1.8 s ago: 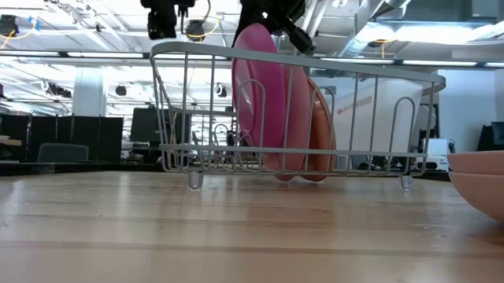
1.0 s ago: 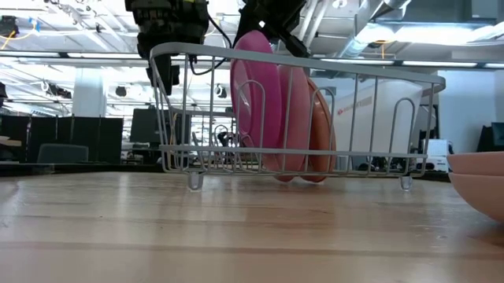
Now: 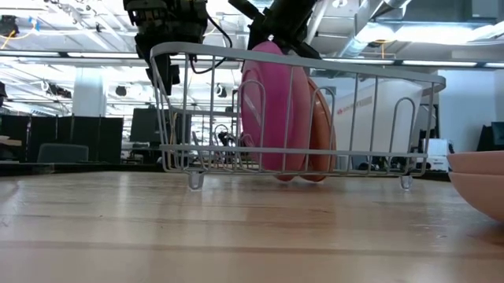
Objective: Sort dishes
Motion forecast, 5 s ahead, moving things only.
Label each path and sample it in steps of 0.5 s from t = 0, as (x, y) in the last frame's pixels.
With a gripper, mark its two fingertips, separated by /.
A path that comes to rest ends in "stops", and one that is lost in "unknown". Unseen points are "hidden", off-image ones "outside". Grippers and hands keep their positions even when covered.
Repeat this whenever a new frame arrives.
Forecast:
magenta plate: (267, 108) (265, 115) (264, 118) (260, 120) stops
robot's left gripper: (164, 97)/(161, 85) (164, 97)/(161, 85) (163, 97)/(160, 86) (159, 95)/(155, 84) (153, 91)/(150, 80) (151, 89)/(149, 78) (151, 70)/(149, 58) outside outside outside outside
robot's right gripper: (251, 75)/(251, 75) (250, 81)/(251, 81) (248, 83)/(249, 84) (235, 69)/(244, 78) (232, 55)/(245, 69) (235, 26)/(251, 47) outside outside outside outside outside

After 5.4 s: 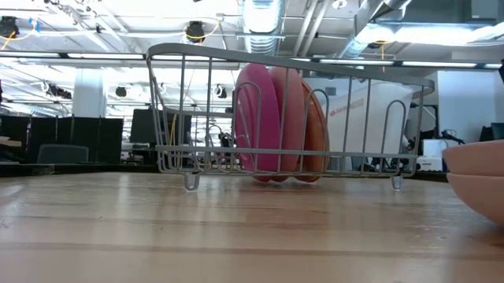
peach plate: (480, 162) (482, 164) (484, 165) (477, 166) (451, 165) (425, 82) hidden hidden hidden hidden hidden
peach plate: (483, 196) (485, 195) (487, 195) (478, 196) (450, 199) (435, 200) stops
robot's right gripper: outside outside outside outside outside (496, 110)/(496, 110) outside outside outside outside outside

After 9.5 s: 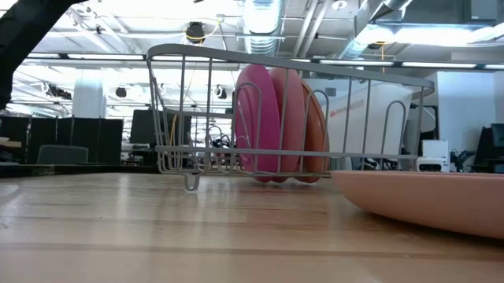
peach plate: hidden hidden hidden hidden hidden (235, 1) hidden hidden hidden hidden (275, 6)
robot's left gripper: outside outside outside outside outside outside outside (214, 4)/(214, 4) outside outside (252, 18)/(252, 18)
robot's right gripper: outside outside outside outside outside outside outside/(353, 12) outside/(355, 9) outside/(358, 12) outside/(357, 3) outside/(359, 3)

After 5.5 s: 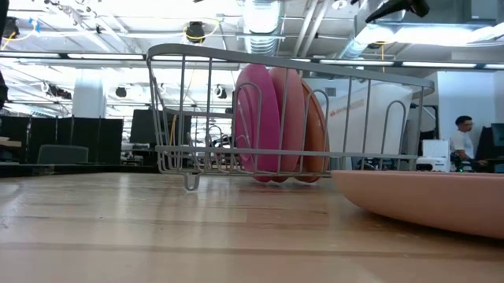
robot's right gripper: (350, 4)/(364, 21) (351, 7)/(365, 23) outside outside outside outside outside outside outside/(333, 0) outside/(313, 13) (315, 16)/(316, 17)

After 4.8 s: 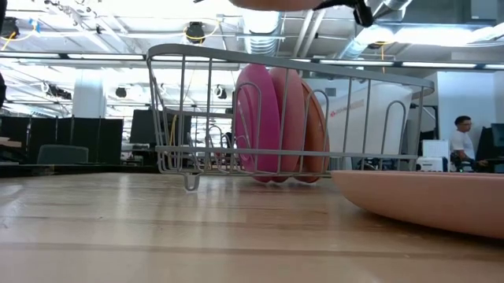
robot's right gripper: (309, 3)/(312, 8) (320, 23)/(320, 24) outside outside outside outside outside outside outside outside outside

